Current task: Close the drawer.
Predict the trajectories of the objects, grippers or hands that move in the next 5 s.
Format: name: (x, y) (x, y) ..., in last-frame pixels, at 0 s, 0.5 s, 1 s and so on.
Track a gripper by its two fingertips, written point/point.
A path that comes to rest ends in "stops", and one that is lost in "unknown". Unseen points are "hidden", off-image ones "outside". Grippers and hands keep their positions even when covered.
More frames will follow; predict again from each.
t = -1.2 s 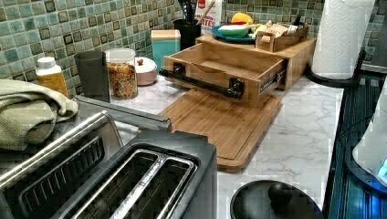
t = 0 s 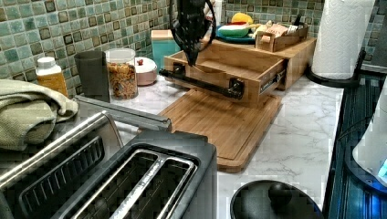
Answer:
wooden drawer with black handle: (224, 73) (224, 73) (224, 73) (224, 73) (224, 73) (226, 71) (239, 64) (250, 58) stops
black robot gripper: (190, 65)/(193, 65) (189, 78)/(192, 78) (180, 85)/(183, 85) (183, 90)/(187, 90) (190, 93)/(194, 93) (193, 91)/(197, 91) (208, 82)/(212, 82) (224, 74)/(228, 74) stops

